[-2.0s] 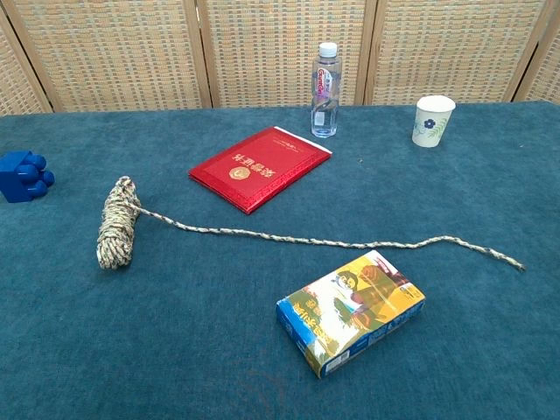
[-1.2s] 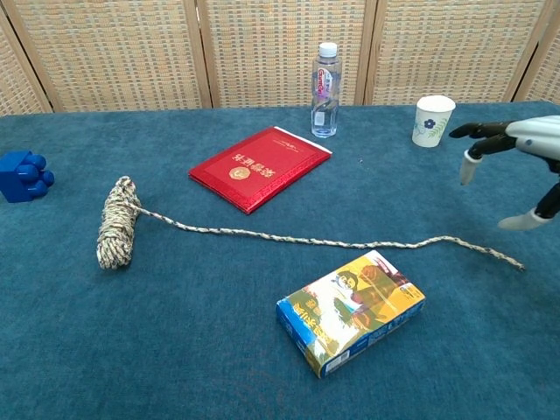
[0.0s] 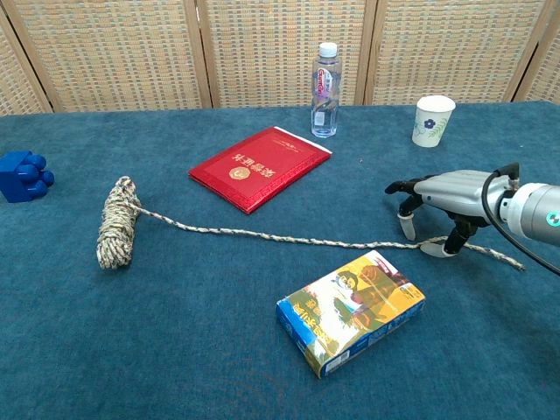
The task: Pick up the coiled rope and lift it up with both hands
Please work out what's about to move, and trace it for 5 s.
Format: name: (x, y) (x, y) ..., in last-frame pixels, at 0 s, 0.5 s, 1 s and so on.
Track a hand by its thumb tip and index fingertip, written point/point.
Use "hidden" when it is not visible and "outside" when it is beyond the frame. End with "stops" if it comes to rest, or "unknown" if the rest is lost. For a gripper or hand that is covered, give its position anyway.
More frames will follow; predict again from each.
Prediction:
coiled speckled rope: (210, 230) (210, 230) (212, 228) (213, 226) (218, 221) (220, 220) (221, 220) (226, 212) (237, 184) (260, 144) (299, 109)
left robot hand: outside outside outside (25, 187)/(104, 109) (66, 193)/(142, 151) (90, 208)/(165, 183) (108, 224)/(169, 204) (109, 220)/(143, 202) (127, 186)/(147, 155) (175, 136)/(183, 95) (233, 94)/(233, 54)
right robot hand: (422, 248)/(412, 239) (418, 248)/(416, 242) (430, 233)/(427, 228) (437, 227)/(434, 222) (446, 222)/(443, 218) (450, 223)/(447, 218) (450, 222)/(446, 218) (451, 219)/(448, 214) (453, 194)/(450, 190) (454, 162)/(450, 158) (451, 143)/(445, 139)

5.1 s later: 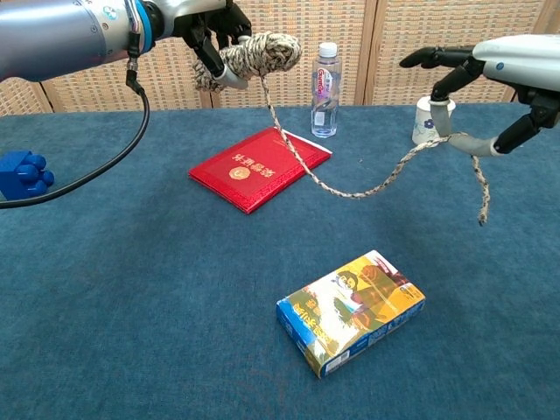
coiled speckled rope: (306, 102) (313, 108) (314, 107) (311, 137) (311, 136) (307, 93) (316, 64) (319, 58) (321, 64) (323, 79) (327, 98)
left robot hand: (245, 86)/(242, 46) (265, 109)/(265, 73) (290, 136)/(294, 100) (303, 168)/(311, 132) (300, 166)/(311, 129) (285, 124)/(292, 82) (290, 81)/(290, 37) (293, 58)/(284, 15) (295, 67)/(286, 26) (299, 96)/(298, 57) (306, 124)/(314, 87)
right robot hand: (450, 139)/(444, 135) (412, 81)/(406, 75) outside outside outside outside (409, 63)/(409, 57) (405, 96)/(404, 91) (403, 83)/(400, 77) (376, 47)/(372, 39) (340, 14)/(336, 7)

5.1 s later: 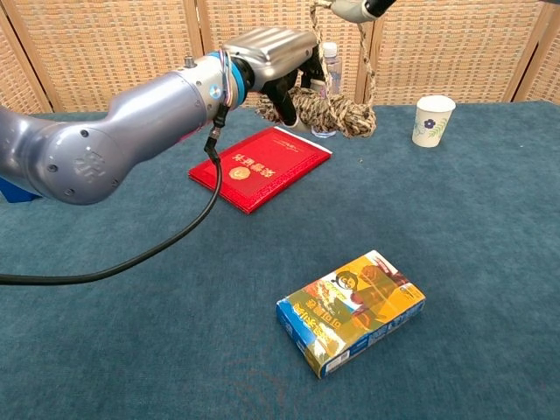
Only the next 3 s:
coiled speckled rope: (327, 102) (320, 114) (317, 110) (319, 93) (326, 74) (329, 56) (316, 25)
left robot hand: (308, 129)/(318, 93) (306, 142)/(316, 104) (299, 135)/(309, 96) (306, 115)/(310, 73) (312, 90)/(308, 47) (317, 74)/(309, 29) (312, 33)/(301, 5)
right robot hand: (333, 7)/(329, 0) (347, 12)/(346, 7) (367, 49)/(367, 44) (378, 82)/(377, 77) (387, 102)/(386, 96) (397, 131)/(380, 94) (463, 133)/(433, 54)

